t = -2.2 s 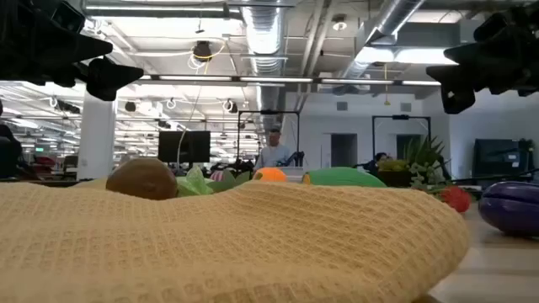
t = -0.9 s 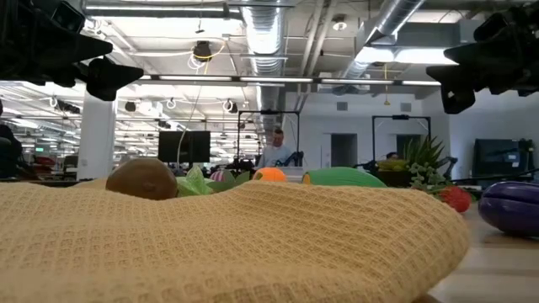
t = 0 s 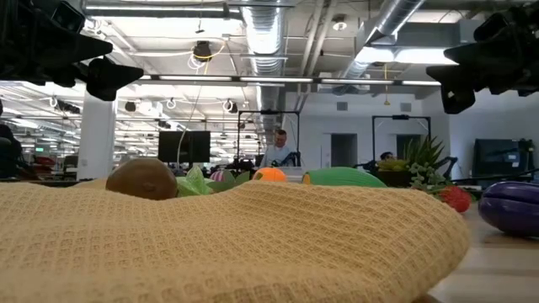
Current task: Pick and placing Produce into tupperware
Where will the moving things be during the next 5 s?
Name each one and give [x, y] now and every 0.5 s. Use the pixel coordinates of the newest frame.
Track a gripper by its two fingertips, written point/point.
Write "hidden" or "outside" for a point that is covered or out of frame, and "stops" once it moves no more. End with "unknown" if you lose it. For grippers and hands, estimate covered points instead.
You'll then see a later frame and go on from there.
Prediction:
robot's left gripper: [142, 74]/[112, 53] [142, 72]/[112, 52] [142, 78]/[118, 39] [147, 59]/[132, 14] [148, 64]/[138, 17] [143, 28]/outside outside outside outside outside [148, 24]/outside
robot's right gripper: [444, 56]/[426, 73] [444, 56]/[426, 73] [443, 45]/[426, 66] outside/[429, 23] [437, 6]/[423, 32] outside/[428, 17] outside outside outside outside outside/[377, 8]

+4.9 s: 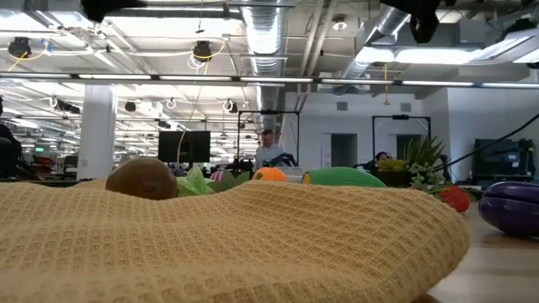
robot's left gripper: [150, 10]/outside [153, 84]/[163, 65] [160, 128]/[189, 114] [161, 153]/[191, 150] [158, 169]/[187, 172] [171, 169]/[198, 171] [158, 182]/[190, 182] [163, 182]/[194, 181] [161, 189]/[192, 189] [163, 200]/[194, 203] [165, 200]/[194, 204]
robot's right gripper: outside/[377, 2] [368, 9]/[365, 32] [368, 9]/[365, 33] [370, 12]/[367, 36] stops

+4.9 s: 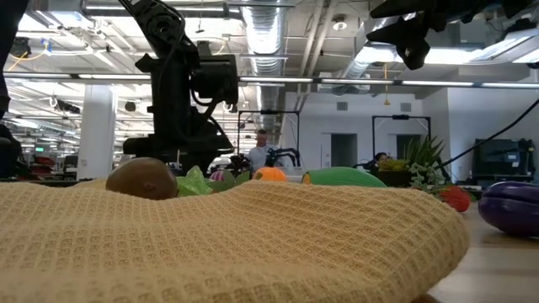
purple toy grapes: hidden hidden hidden hidden hidden [240, 120] [269, 107] [279, 113] [286, 143] [291, 145] [291, 167]
robot's left gripper: [164, 200]/[194, 204] [169, 200]/[193, 203] [172, 199]/[194, 201] [176, 197]/[196, 200] [180, 193]/[200, 194] [245, 131]/[262, 128] [274, 123]/[287, 119] [286, 131]/[295, 126] [294, 153]/[304, 149] stops
robot's right gripper: [370, 15]/[367, 39] [370, 15]/[367, 39] [370, 16]/[367, 39] [370, 16]/[367, 39] [370, 16]/[367, 39] [370, 16]/[367, 39] [369, 15]/[367, 39] [367, 20]/[365, 43] [349, 46]/[350, 68] [334, 44]/[335, 66] [334, 41]/[335, 64]

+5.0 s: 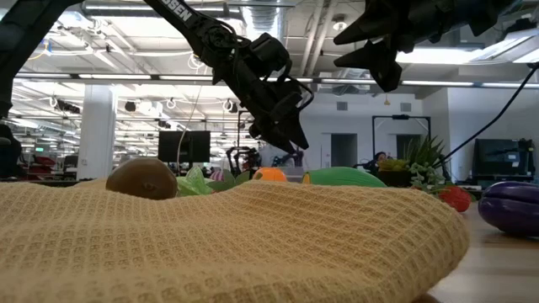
red toy strawberry: [453, 199] [453, 199] [453, 199] [453, 199] [453, 199] [453, 199] [453, 199] [453, 199] [456, 199] [460, 199] [465, 201]
robot's left gripper: [295, 152]/[306, 148] [281, 130]/[288, 121] [234, 114]/[236, 101] [188, 104]/[191, 92] [164, 90]/[172, 76] stops
robot's right gripper: [334, 41]/[335, 64] [404, 79]/[399, 102] [493, 120]/[476, 132] [475, 161]/[464, 164] [461, 169]/[453, 174] [466, 172]/[447, 171] [468, 191]/[444, 190] [466, 213]/[445, 211] [463, 210]/[449, 210] [458, 195]/[443, 199] [468, 192]/[453, 197]

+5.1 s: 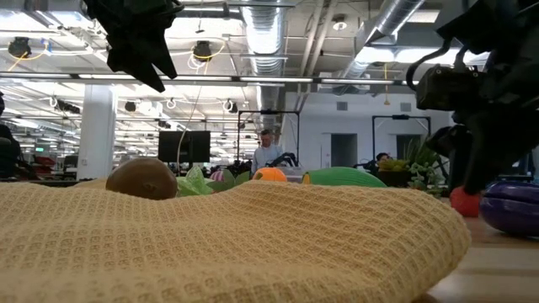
red toy strawberry: [467, 201] [472, 201] [472, 201] [472, 201] [473, 194] [461, 168] [418, 127] [369, 111] [344, 115] [334, 113] [328, 122]
robot's right gripper: [469, 192]/[453, 197] [476, 198]/[457, 202] [474, 199]/[458, 202] [475, 198]/[459, 202] [483, 197]/[467, 203] [468, 166]/[451, 174] [413, 111]/[402, 123] [362, 108]/[359, 115] [335, 111]/[337, 114] [329, 107]/[333, 110] [312, 126]/[316, 129]

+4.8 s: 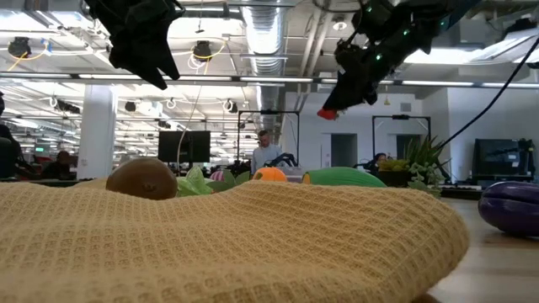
red toy strawberry: [329, 113] [326, 135] [323, 157] [321, 171] hidden hidden hidden hidden hidden hidden hidden
robot's left gripper: [167, 88]/[178, 80] [167, 87]/[177, 77] [166, 86]/[178, 77] [166, 86]/[178, 76] [166, 86]/[178, 77] [182, 104]/[182, 113] [203, 140]/[196, 153] [218, 140]/[206, 148] [228, 159]/[211, 166] [230, 173]/[211, 177] [238, 178]/[222, 183]
robot's right gripper: [322, 109]/[327, 113] [310, 150]/[315, 153] [315, 167]/[322, 169] [314, 166]/[323, 170] [334, 125]/[340, 133] [383, 68]/[379, 89] [447, 49]/[439, 78] [466, 40]/[463, 72] [458, 34]/[457, 68] [459, 33]/[458, 66] [455, 34]/[455, 66]

